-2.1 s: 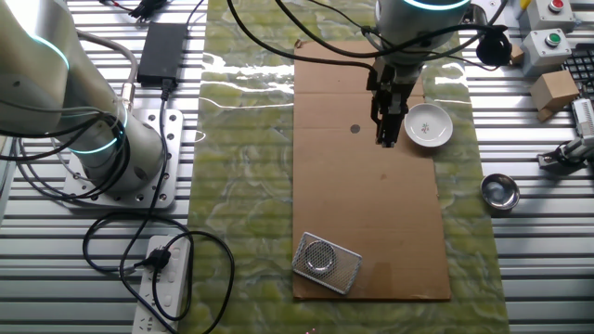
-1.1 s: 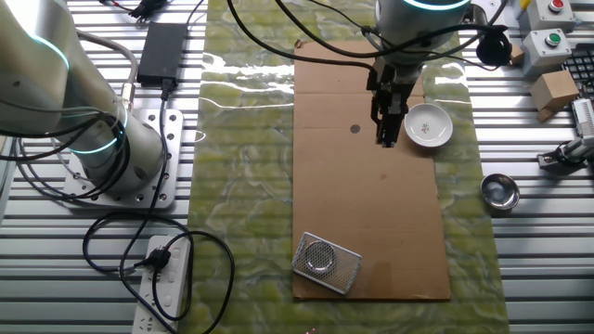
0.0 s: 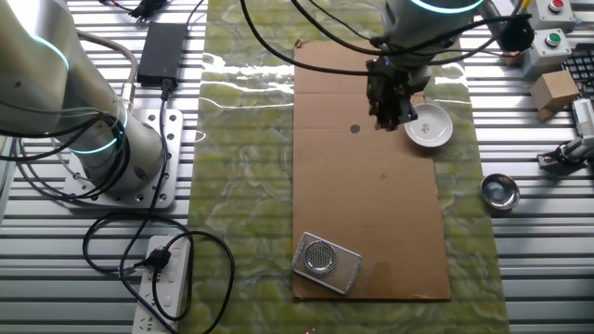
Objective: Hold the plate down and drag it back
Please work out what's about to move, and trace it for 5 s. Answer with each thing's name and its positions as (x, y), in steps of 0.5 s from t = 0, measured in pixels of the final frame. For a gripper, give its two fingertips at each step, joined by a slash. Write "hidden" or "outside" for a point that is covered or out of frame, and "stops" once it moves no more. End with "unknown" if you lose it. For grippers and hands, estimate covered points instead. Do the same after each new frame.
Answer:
gripper: (373, 110)/(382, 129) (372, 138)/(372, 138) (361, 178)/(361, 178) (353, 194)/(353, 194) (353, 195)/(353, 195) (354, 195)/(354, 195) (353, 195)/(353, 195) (348, 214)/(348, 214) (344, 226)/(344, 226) (337, 233)/(337, 233) (334, 239)/(334, 239)

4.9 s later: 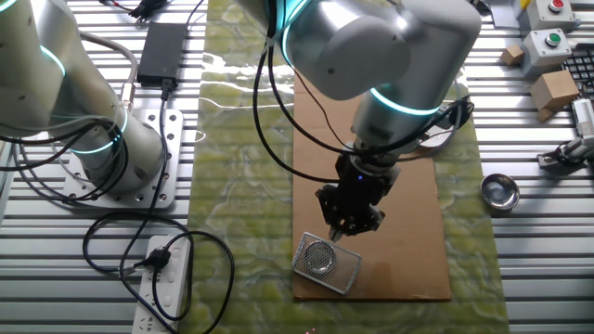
gripper: (335, 238)/(335, 238) (333, 242)/(333, 242) (331, 244)/(331, 244) (330, 244)/(330, 244) (330, 244)/(330, 244) (330, 244)/(330, 244) (330, 244)/(330, 244) (328, 246)/(328, 246) (327, 247)/(327, 247) stops

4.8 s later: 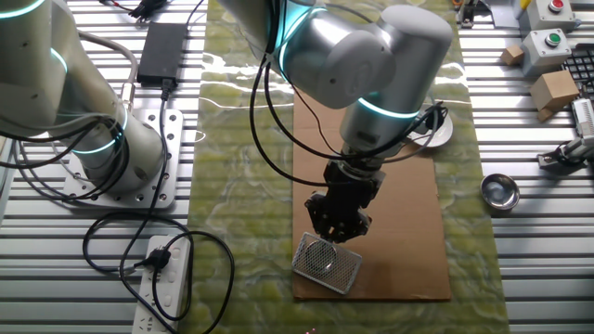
small round metal plate: (320, 256) (320, 256) (320, 256) (320, 256) (321, 255) (321, 253) (320, 250) (320, 248) (319, 246) (320, 243) (321, 239)
gripper: (325, 248)/(325, 248) (323, 250)/(323, 250) (323, 251)/(323, 251) (323, 250)/(323, 250) (323, 250)/(323, 250) (323, 248)/(323, 248) (323, 245)/(323, 245) (324, 243)/(324, 243) (324, 240)/(324, 240) stops

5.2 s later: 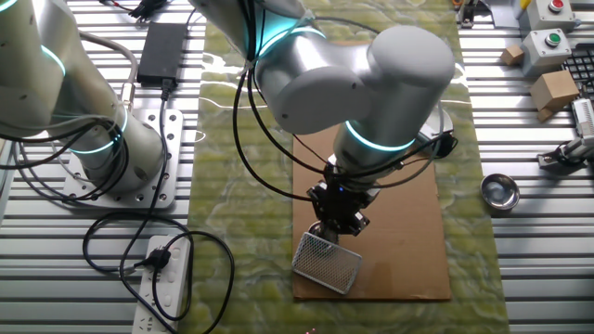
small round metal plate: (322, 237) (324, 228) (326, 224) (327, 219) (329, 213) stops
gripper: (326, 233)/(326, 233) (329, 223)/(329, 223) (329, 217)/(329, 217) (329, 213)/(329, 213) (330, 204)/(330, 204) stops

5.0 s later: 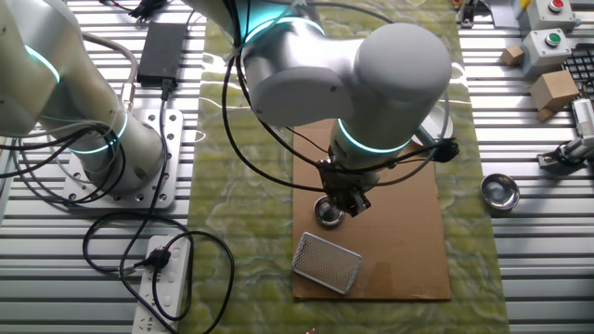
small round metal plate: (329, 212) (329, 212) (329, 212) (329, 212) (329, 210) (330, 209) (331, 206) (333, 198) (336, 193) stops
gripper: (333, 203)/(333, 203) (333, 203)/(333, 203) (329, 208)/(329, 208) (330, 208)/(330, 208) (332, 203)/(332, 203) (332, 198)/(332, 198) (334, 197)/(334, 197) (341, 190)/(341, 190) (344, 187)/(344, 187) (352, 177)/(352, 177) (358, 165)/(358, 165)

